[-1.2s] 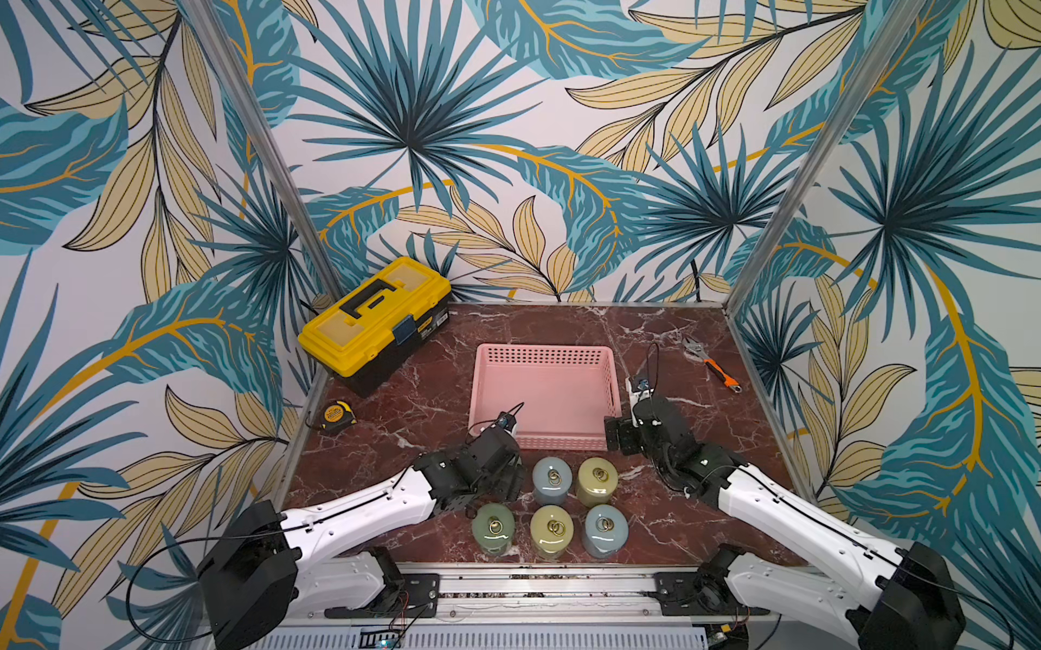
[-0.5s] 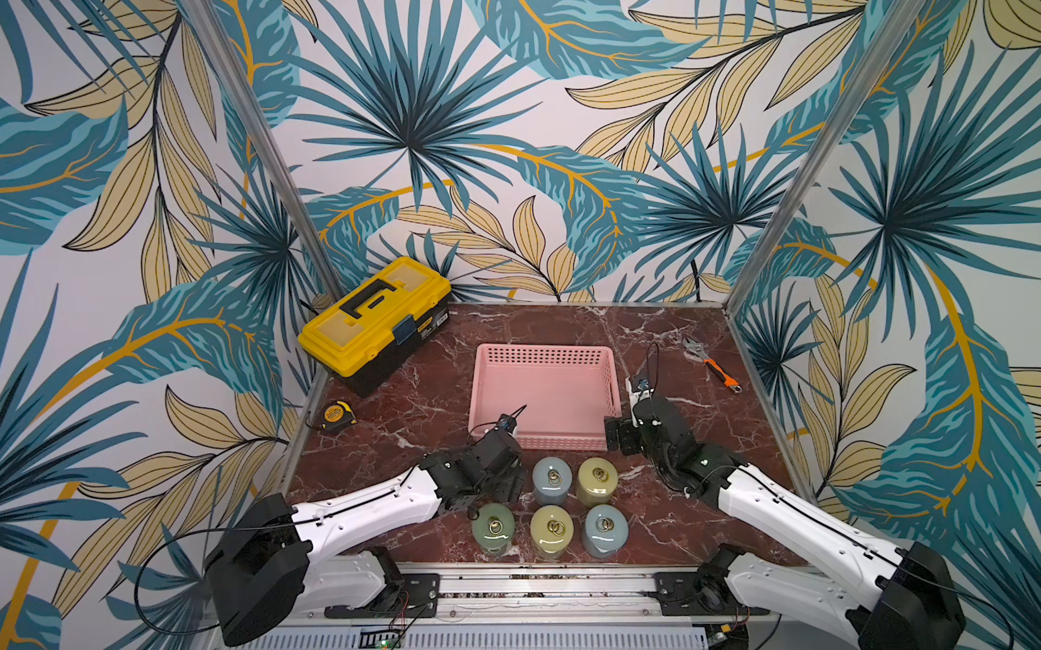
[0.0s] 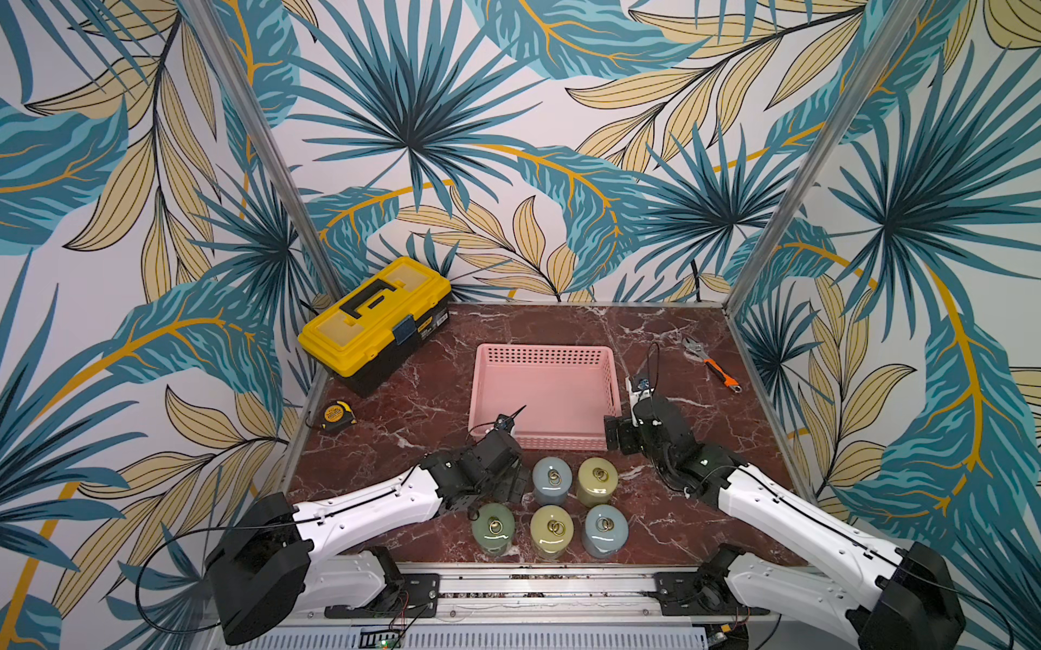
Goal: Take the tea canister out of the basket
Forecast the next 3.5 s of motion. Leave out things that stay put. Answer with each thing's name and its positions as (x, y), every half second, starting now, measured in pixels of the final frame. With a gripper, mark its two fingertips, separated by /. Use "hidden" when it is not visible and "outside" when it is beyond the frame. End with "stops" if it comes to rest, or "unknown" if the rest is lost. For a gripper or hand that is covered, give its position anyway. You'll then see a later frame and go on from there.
robot's left gripper: (482, 463)/(523, 478) (480, 434)/(524, 447) (441, 395)/(489, 403) (381, 377)/(431, 377) (380, 390)/(422, 389) (388, 386)/(428, 387) stops
robot's right gripper: (606, 418)/(648, 409) (609, 414)/(652, 406) (616, 412)/(661, 405) (645, 399)/(691, 400) (658, 392)/(704, 396) (662, 389)/(705, 394) stops

